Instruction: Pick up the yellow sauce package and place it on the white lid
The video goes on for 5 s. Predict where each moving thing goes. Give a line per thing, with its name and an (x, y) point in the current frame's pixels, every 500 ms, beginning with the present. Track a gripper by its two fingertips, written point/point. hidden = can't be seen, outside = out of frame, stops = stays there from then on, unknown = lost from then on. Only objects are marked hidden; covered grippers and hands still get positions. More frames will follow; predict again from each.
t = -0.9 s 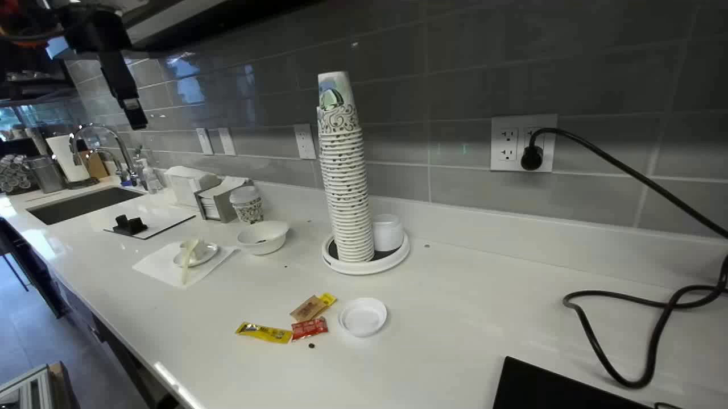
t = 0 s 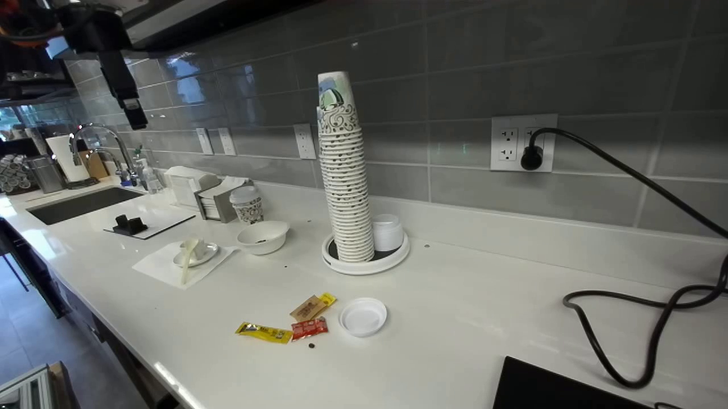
gripper: (143, 124)/(143, 128) (153, 144)/(149, 145) (199, 201)/(187, 190) (243, 254)/(227, 233) (259, 283)/(244, 259) (274, 278)/(257, 255) (312, 273)/(288, 254) (327, 286)/(303, 267) (336, 303)/(313, 283) (338, 305)/(324, 292) (336, 301)/(332, 298)

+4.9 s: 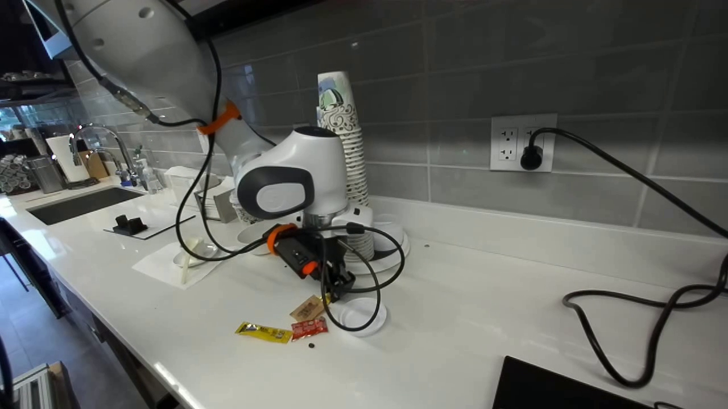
yellow sauce packet: (317, 307) (314, 306) (312, 304) (313, 289) (316, 285) (326, 292) (339, 300) (352, 312) (356, 320) stops
brown paper packet: (307, 309) (303, 310) (300, 312) (309, 324) (315, 342) stops
gripper: (336, 302)/(331, 298) (332, 300)/(332, 299) (330, 296)/(330, 296) (328, 277)/(328, 277) (332, 272)/(332, 271) (345, 280)/(345, 279) (361, 289)/(361, 289) (375, 299)/(375, 298) (376, 305)/(382, 290) (362, 301)/(367, 271) (300, 297)/(296, 271)

